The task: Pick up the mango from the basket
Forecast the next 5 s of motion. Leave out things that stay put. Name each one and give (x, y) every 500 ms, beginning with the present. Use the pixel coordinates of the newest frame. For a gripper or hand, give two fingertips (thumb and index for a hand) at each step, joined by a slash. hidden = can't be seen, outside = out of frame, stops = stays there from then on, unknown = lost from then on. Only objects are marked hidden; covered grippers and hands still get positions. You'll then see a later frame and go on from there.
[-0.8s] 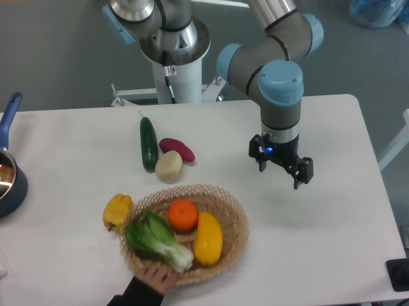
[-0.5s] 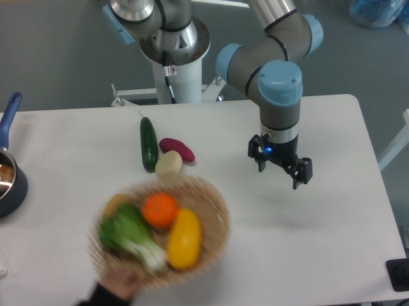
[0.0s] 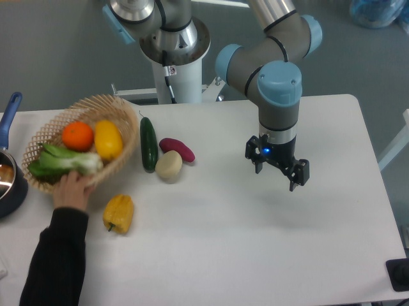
yellow mango: (108, 140) (118, 133) (142, 147) (151, 171) (151, 171) (151, 171) (151, 171) (151, 171) (153, 173) (151, 180) (195, 181)
wicker basket: (81, 144) (97, 141) (122, 150) (132, 170) stops
orange: (77, 136) (91, 131) (120, 136) (136, 154) stops
green bok choy: (63, 163) (80, 155) (101, 158) (109, 170) stops
green cucumber: (148, 144) (158, 147) (180, 168) (195, 184) stops
purple sweet potato: (177, 149) (186, 153) (211, 164) (226, 175) stops
round cream bun: (169, 165) (171, 167) (196, 185) (217, 198) (219, 197) stops
yellow bell pepper: (118, 214) (118, 214) (118, 214) (116, 229) stops
human hand: (95, 187)/(85, 175) (109, 178)/(96, 166) (120, 186)/(104, 172) (116, 202)/(102, 187) outside outside outside outside outside outside outside
gripper: (292, 188)/(260, 172) (289, 188)/(258, 172) (281, 191)/(249, 176) (258, 198)/(225, 184) (200, 189)/(170, 173) (166, 184)/(136, 169) (170, 181)/(140, 166) (164, 184)/(135, 169) (162, 185)/(143, 177) (152, 189)/(144, 186) (187, 193)/(179, 191)

